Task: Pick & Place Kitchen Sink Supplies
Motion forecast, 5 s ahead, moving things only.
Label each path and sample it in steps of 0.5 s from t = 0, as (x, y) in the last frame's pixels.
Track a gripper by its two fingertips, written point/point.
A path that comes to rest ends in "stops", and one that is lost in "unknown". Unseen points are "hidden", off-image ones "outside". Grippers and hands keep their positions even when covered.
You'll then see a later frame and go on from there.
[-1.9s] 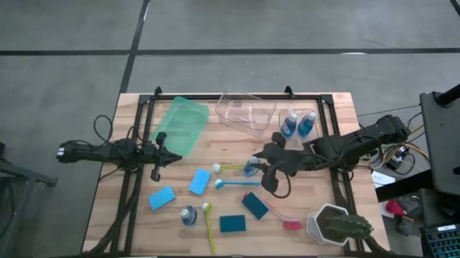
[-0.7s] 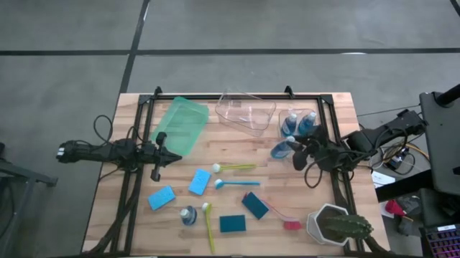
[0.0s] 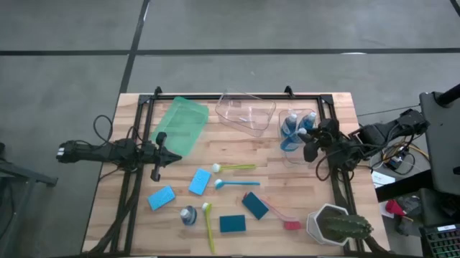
blue liquid bottle: (293, 140) (303, 138) (305, 138) (305, 141) stops
robot's right gripper: (299, 133)/(303, 130) (307, 130)/(312, 128) (307, 131)/(312, 129) (308, 134)/(313, 132) (308, 133)/(313, 132) (307, 135)/(312, 133) (306, 135)/(313, 133) (303, 135)/(313, 131) (301, 132)/(311, 128) (288, 134)/(297, 127) (275, 140)/(283, 132)

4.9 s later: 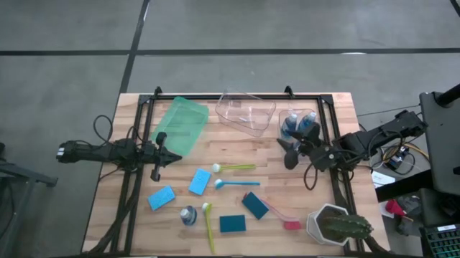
robot's right gripper: (277, 139)/(285, 131) (261, 157)/(267, 147) (253, 170)/(258, 161) (246, 187)/(250, 178) (249, 191)/(254, 183) (255, 201)/(260, 192) (256, 205)/(261, 197) (255, 206)/(261, 198) (256, 205)/(259, 200) (257, 203)/(257, 203) (253, 198)/(253, 198)

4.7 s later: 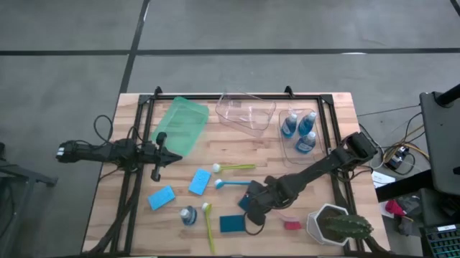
dark blue scrub sponge: (251, 206) hidden hidden hidden hidden hidden (247, 110) (248, 111) (248, 112) stops
robot's right gripper: (254, 203)/(254, 203) (252, 192)/(252, 192) (250, 179)/(250, 179) (249, 165)/(249, 165) (244, 147)/(244, 147) (246, 130)/(246, 130) (249, 114)/(249, 114) (251, 100)/(251, 100) (251, 104)/(251, 104) (251, 108)/(251, 108) (252, 112)/(252, 112)

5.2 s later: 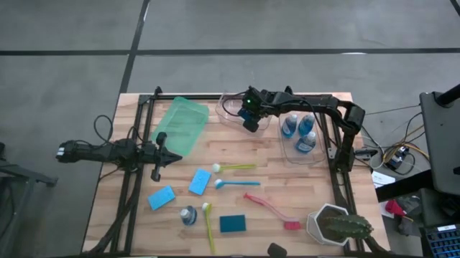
robot's right gripper: (251, 113)/(251, 113) (251, 114)/(251, 114) (249, 113)/(249, 112) (247, 113)/(249, 110) (239, 120)/(240, 117) (230, 152)/(230, 148) (230, 190)/(230, 181) (233, 214)/(232, 202) (232, 222)/(231, 211) (233, 223)/(232, 214) (233, 225)/(232, 218)

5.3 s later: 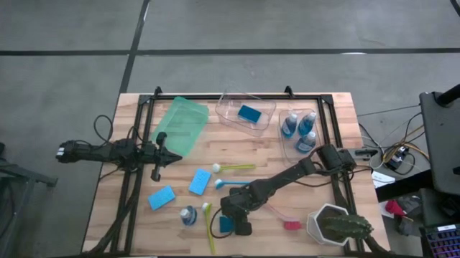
dark blue scrub sponge: (232, 224) (232, 223) (228, 210) (228, 210) (228, 210) (231, 199) (234, 184) (236, 155) (241, 110) (250, 90) (251, 94)
robot's right gripper: (233, 222)/(232, 219) (231, 217)/(231, 217) (227, 206)/(227, 206) (227, 206)/(227, 205) (227, 206)/(227, 206) (228, 199)/(228, 199) (237, 178)/(237, 178) (239, 159)/(239, 159) (246, 106)/(246, 106) (259, 77)/(259, 77) (252, 92)/(252, 92)

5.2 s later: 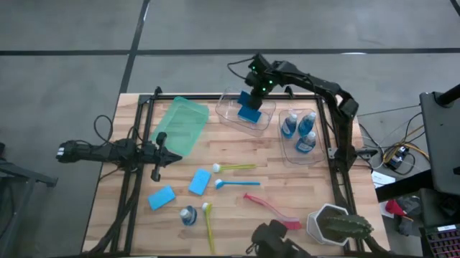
dark blue scrub sponge: (249, 101) (250, 107) (250, 108) stops
robot's right gripper: (251, 98)/(251, 98) (250, 105)/(250, 105) (250, 106)/(250, 105) (250, 106)/(250, 106) (250, 107)/(250, 107) (250, 107)/(251, 107) (251, 107)/(252, 105) (249, 108)/(251, 106) (245, 102)/(247, 100) (229, 121)/(229, 119) (215, 159)/(214, 156)

